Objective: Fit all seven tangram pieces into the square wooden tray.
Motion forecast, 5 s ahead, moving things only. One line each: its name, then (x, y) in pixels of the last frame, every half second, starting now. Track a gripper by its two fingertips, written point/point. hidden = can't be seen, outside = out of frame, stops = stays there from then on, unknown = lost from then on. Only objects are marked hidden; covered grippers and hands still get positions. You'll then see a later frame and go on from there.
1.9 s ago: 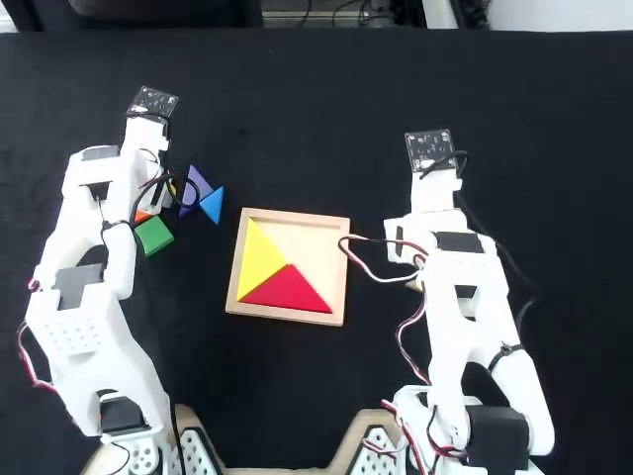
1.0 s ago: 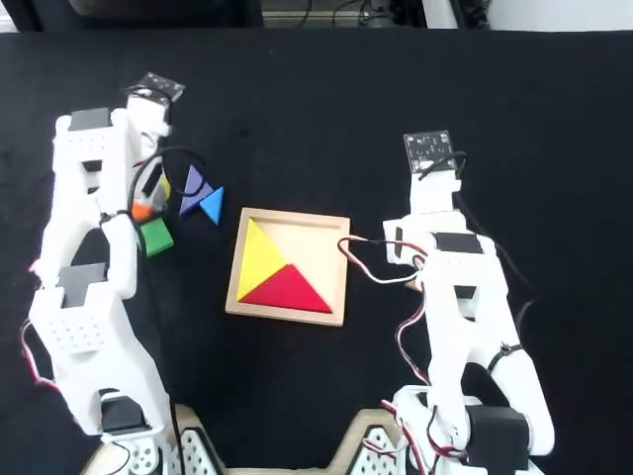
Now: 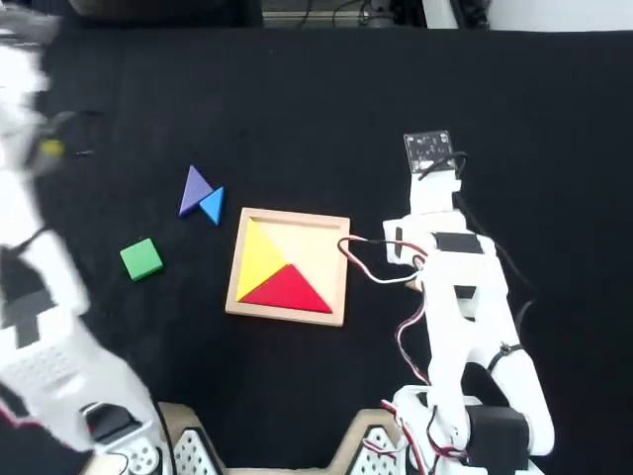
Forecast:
orange parallelogram: hidden hidden hidden (2, 290) (19, 257) (21, 250) (42, 249) (59, 248) (62, 246) (87, 248) (121, 254)
left gripper: (27, 168)/(51, 152) outside outside outside (0, 255)/(15, 241) outside outside (35, 261)/(47, 249) (35, 255)/(47, 242) (63, 248)/(77, 235) (100, 249)/(117, 237)

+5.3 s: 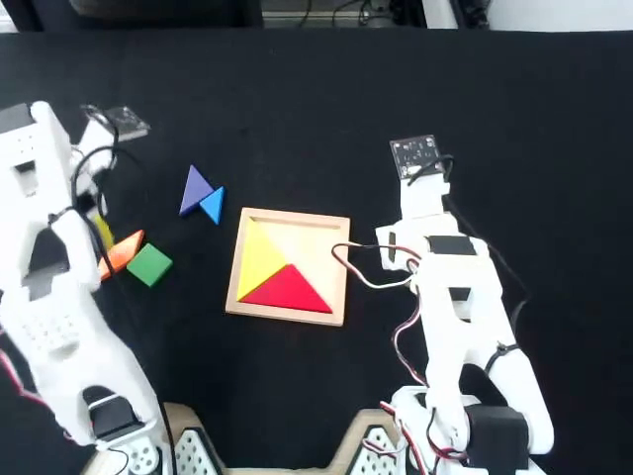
orange parallelogram: (121, 254) (121, 253) (130, 252) (132, 251) (127, 254) (123, 257) (123, 257) (125, 257) (126, 258) (126, 259) (124, 220)
left gripper: (94, 258)/(110, 245) (101, 276)/(117, 270) (115, 278)/(131, 278) (118, 276)/(134, 277) (113, 276)/(129, 279) (109, 277)/(125, 281) (109, 277)/(125, 280) (110, 276)/(126, 279) (110, 275)/(125, 276) (109, 271)/(122, 272) (123, 226)/(141, 214)

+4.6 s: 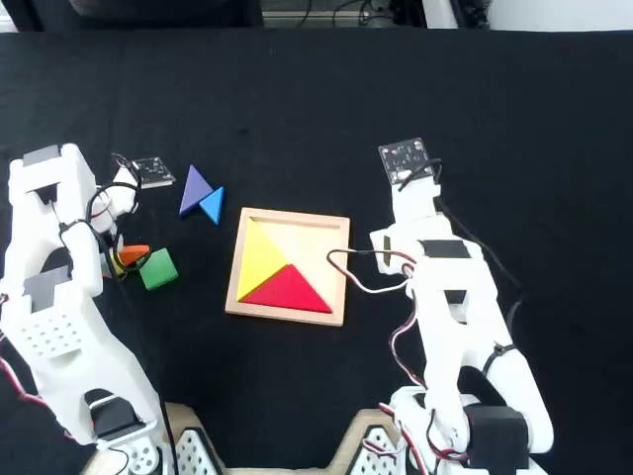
orange parallelogram: (126, 259) (123, 210) (229, 236) (270, 261) (280, 272) (281, 273) (287, 280) (291, 285) stops
left gripper: (109, 270)/(122, 271) (127, 215)/(146, 200) (227, 243)/(242, 240) (267, 266)/(282, 268) (278, 277)/(294, 280) (279, 279)/(295, 283) (284, 285)/(301, 291) (288, 289)/(306, 293) (288, 285)/(318, 284) (283, 275)/(324, 266) (228, 260)/(257, 250)
right gripper: (421, 280)/(434, 278) (432, 280)/(445, 279) (473, 278)/(486, 281) (481, 275)/(494, 278) stops

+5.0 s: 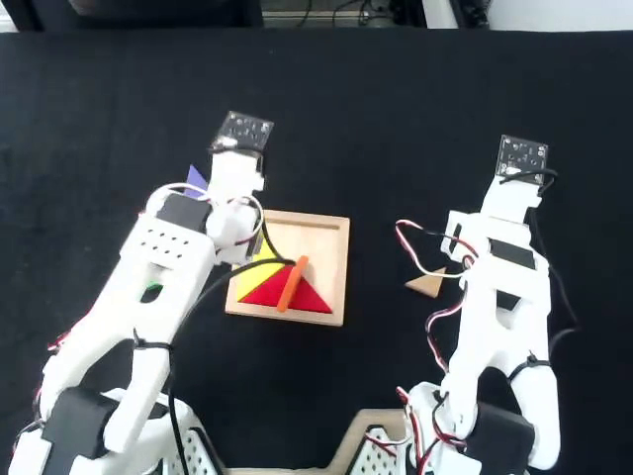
orange parallelogram: (293, 283) (293, 284) (301, 288) (314, 294) (315, 295) (316, 297) (316, 298) (321, 292) (325, 286) (329, 280) (329, 280)
left gripper: (228, 260)/(257, 250) (253, 285)/(276, 279) (272, 303)/(292, 298) (288, 317)/(306, 310) (289, 321)/(306, 314) (290, 325)/(307, 318) (291, 330)/(308, 322) (294, 319)/(310, 311) (297, 309)/(312, 301) (300, 299)/(315, 291) (303, 303)/(318, 296)

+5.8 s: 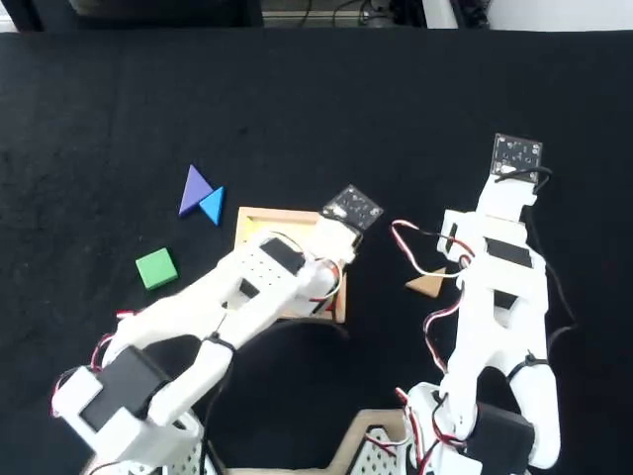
square wooden tray: (288, 264) (288, 264) (288, 264) (285, 268) (284, 269) (284, 269) (284, 269) (284, 269) (284, 269) (284, 269) (294, 279)
large yellow triangle: (257, 260) hidden (257, 260) (255, 262) (254, 262) (254, 262) (254, 262) (254, 262) (254, 262) (254, 262) (263, 272)
large red triangle: (288, 291) (288, 291) (288, 291) (282, 294) (281, 295) (281, 295) (281, 295) (281, 295) (281, 295) (281, 295) (291, 305)
left gripper: (310, 311)/(324, 304) (298, 293)/(312, 286) (289, 277)/(303, 272) (294, 285)/(308, 277) (293, 277)/(309, 268) (298, 268)/(313, 260) (304, 260)/(318, 254) (306, 291)/(321, 280) (299, 278)/(314, 269) (292, 264)/(307, 257) (311, 294)/(327, 284)

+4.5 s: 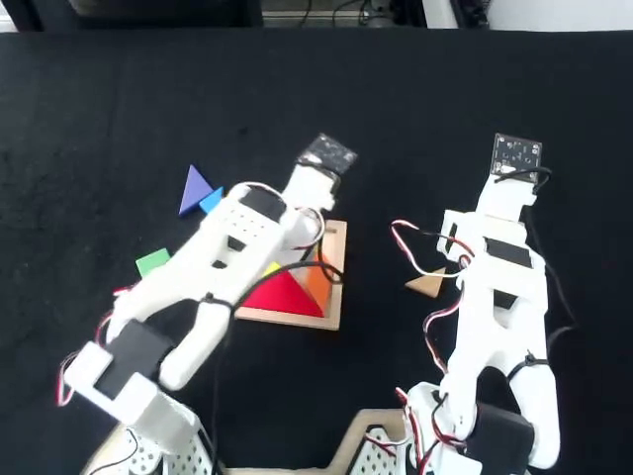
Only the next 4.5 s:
orange parallelogram: (319, 282) (331, 290) (339, 299) stops
square wooden tray: (284, 269) (294, 279) (302, 289) stops
large yellow triangle: (254, 262) (263, 272) (271, 284) stops
large red triangle: (281, 295) (291, 305) (301, 316) stops
left gripper: (292, 264)/(307, 257) (311, 294)/(327, 284) (310, 294)/(327, 283) (247, 266)/(262, 256) (94, 277)/(105, 254) (116, 319)/(123, 297) stops
right gripper: (477, 273)/(490, 276) (477, 273)/(490, 276) (477, 273)/(490, 276) (470, 273)/(483, 275) (439, 272)/(452, 272) (376, 258)/(388, 253) (350, 265)/(362, 259) (351, 263)/(363, 257) (358, 261)/(370, 255) (362, 259)/(374, 253)

